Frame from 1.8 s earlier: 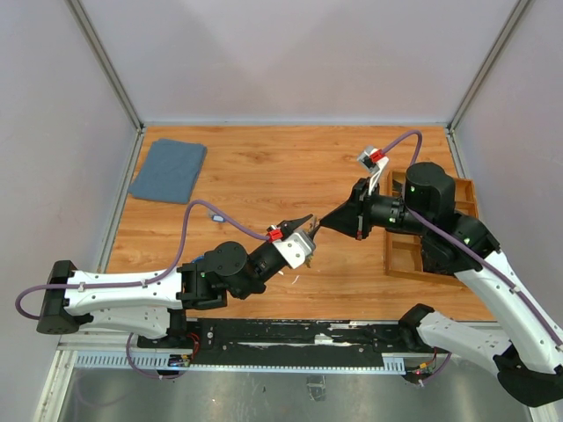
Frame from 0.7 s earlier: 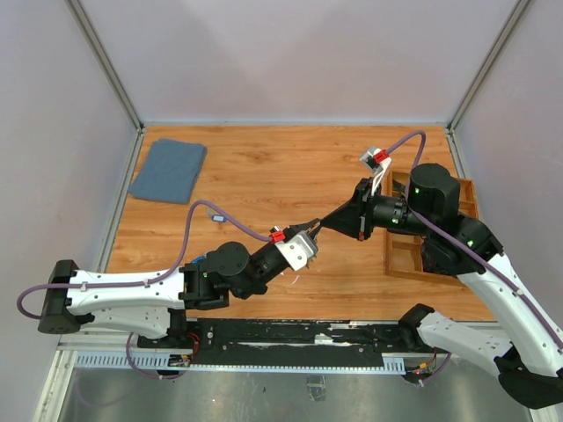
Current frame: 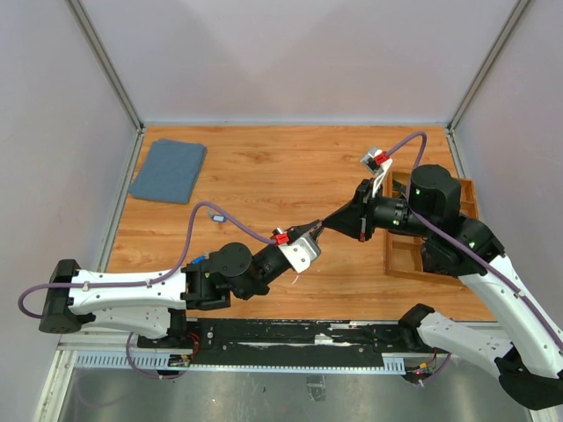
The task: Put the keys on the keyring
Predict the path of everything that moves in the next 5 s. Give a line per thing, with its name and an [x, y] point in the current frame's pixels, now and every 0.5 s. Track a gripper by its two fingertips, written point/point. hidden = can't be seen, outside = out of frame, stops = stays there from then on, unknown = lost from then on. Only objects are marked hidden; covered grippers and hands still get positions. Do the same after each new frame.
metal keyring with tagged keys: [316, 237] [317, 237] [317, 236] [313, 237] [279, 224] [257, 221] [245, 220] [236, 219] stops
robot's left gripper: [320, 221]/[323, 225] [321, 222]/[322, 223] [322, 224]/[322, 224] [315, 227]/[315, 227] [277, 205]/[277, 205] [247, 195]/[247, 195] [236, 199]/[236, 199] stops
robot's right gripper: [323, 221]/[323, 220] [324, 221]/[325, 220] [326, 221]/[326, 220] [343, 213]/[353, 206] [325, 243]/[333, 239] [285, 267]/[294, 266] [270, 263]/[278, 263] [260, 257]/[269, 255] [256, 258]/[261, 253] [260, 262]/[264, 257] [261, 261]/[262, 260]

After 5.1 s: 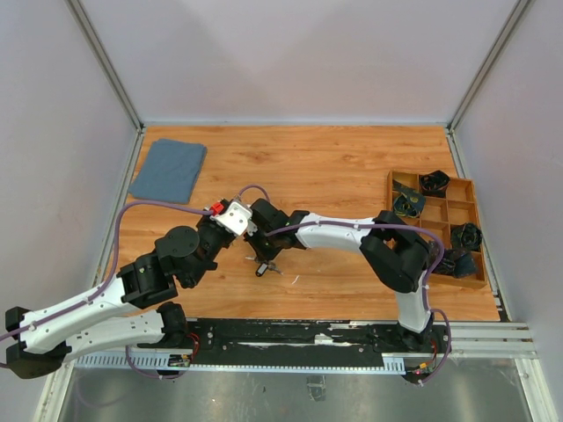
metal keyring with tagged keys: [239, 220] [240, 221] [239, 222] [239, 222] [238, 222] [238, 222] [238, 222] [238, 222] [230, 221] [224, 219] [224, 219]
robot's left gripper: [235, 202]/[235, 202] [235, 202]/[235, 202] [235, 202]/[235, 202] [235, 202]/[235, 202] [235, 202]/[235, 202] [235, 202]/[235, 202] [235, 202]/[235, 202] [234, 202]/[234, 202] [225, 200]/[225, 200] stops
robot's right gripper: [259, 260]/[260, 259] [259, 258]/[262, 255] [273, 261]/[280, 259] [269, 262]/[277, 261] [267, 261]/[273, 261] [268, 263]/[271, 263] [270, 265]/[270, 265] [276, 258]/[278, 256] [282, 267]/[286, 258] [267, 267]/[270, 257] [265, 270]/[268, 259]

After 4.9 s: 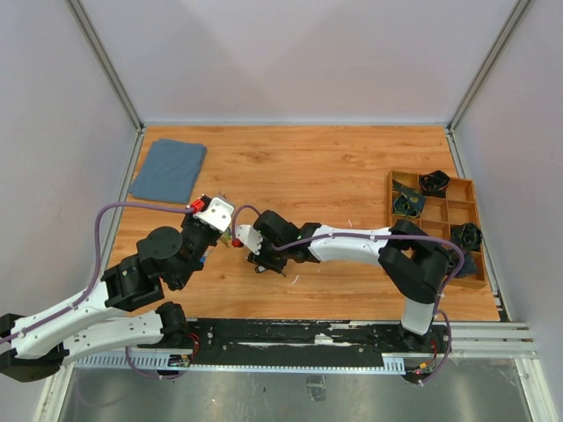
key with black tag: [268, 268] [267, 268] [267, 268] [267, 268] [271, 271] hidden hidden [273, 273] [307, 267] [324, 270] [325, 270]
robot's right gripper: [265, 268]/[268, 258] [269, 272]/[271, 263] [269, 268]/[270, 264] [270, 263]/[270, 262] [274, 268]/[276, 262] [271, 271]/[278, 265] [272, 279]/[279, 275] [277, 277]/[278, 277] [319, 276]/[320, 275] [343, 265]/[347, 260] [326, 260]/[333, 252]

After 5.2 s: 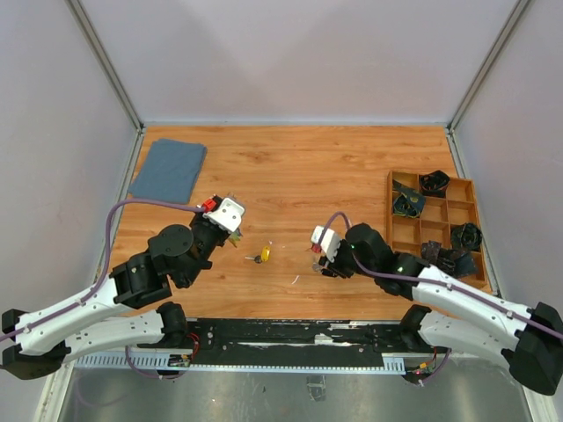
metal keyring with tagged keys: [233, 220] [232, 220] [231, 220] [229, 220] [231, 220] [230, 220] [230, 220] [235, 220] [245, 224] [262, 227] [279, 228]
key with black tag: [325, 270] hidden hidden hidden hidden hidden hidden [311, 260] [306, 250] [303, 231] [300, 222]
robot's left gripper: [229, 199]/[229, 199] [228, 199]/[228, 199] [226, 199]/[226, 199] [226, 199]/[226, 199] [226, 199]/[226, 199] [226, 199]/[226, 199] [227, 199]/[227, 199] [230, 200]/[230, 200] [242, 205]/[242, 205] [263, 211]/[263, 211] [278, 212]/[278, 212]
robot's right gripper: [325, 262]/[329, 253] [321, 275]/[317, 263] [321, 279]/[316, 268] [322, 278]/[318, 270] [321, 276]/[318, 269] [321, 273]/[320, 271] [321, 268]/[320, 268] [314, 259]/[314, 259] [307, 243]/[307, 243] [305, 222]/[305, 222] [302, 214]/[302, 213]

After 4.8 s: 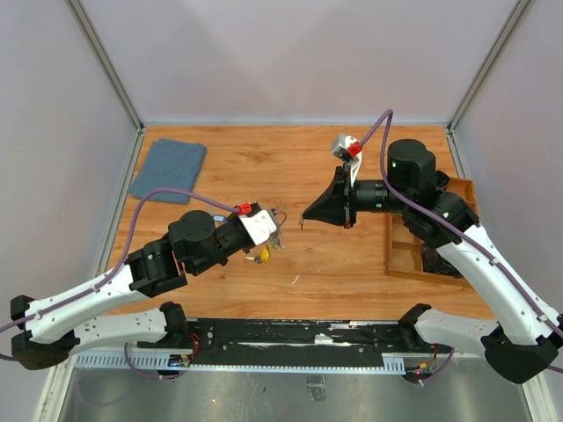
metal keyring with tagged keys: [278, 229] [281, 228] [282, 226] [280, 221] [277, 218] [273, 211] stops
key with black tag: [302, 222] [297, 220] [291, 215] [294, 208] [304, 200] [305, 197] [294, 201] [284, 205] [283, 208] stops
robot's right gripper: [303, 214]/[304, 213] [298, 210]/[298, 210] [292, 206]/[292, 206] [291, 196]/[291, 196] [300, 191]/[300, 191] [309, 185]/[309, 185] [293, 193]/[294, 192] [280, 195]/[280, 195] stops

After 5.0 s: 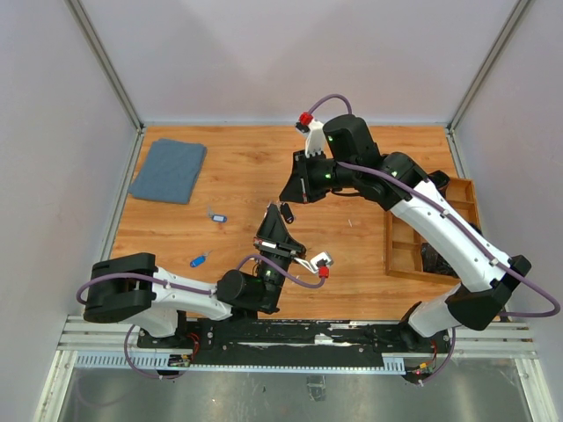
metal keyring with tagged keys: [274, 209] [274, 209] [276, 210] [277, 210] [277, 210] [276, 212] [278, 212] [289, 211] [299, 211] [312, 220] [323, 234]
key with black tag: [286, 211] [285, 209] [284, 210] [282, 211] [280, 211] [280, 215] [281, 214] [292, 214] [304, 214] [314, 222] [324, 239]
robot's left gripper: [277, 205]/[277, 205] [277, 205]/[277, 205] [277, 205]/[277, 205] [277, 206]/[277, 206] [277, 206]/[277, 206] [275, 206]/[275, 206] [275, 206]/[275, 206] [268, 203]/[279, 210] [221, 188]/[262, 206] [227, 170]/[263, 188] [220, 173]/[253, 185]
robot's right gripper: [281, 197]/[281, 197] [284, 196]/[284, 196] [287, 197]/[287, 196] [288, 200]/[291, 199] [291, 197]/[296, 190] [276, 204]/[280, 200] [276, 204]/[277, 203] [281, 199]/[282, 199] [306, 186]/[307, 186] [321, 200]/[321, 199] [334, 215]/[335, 214]

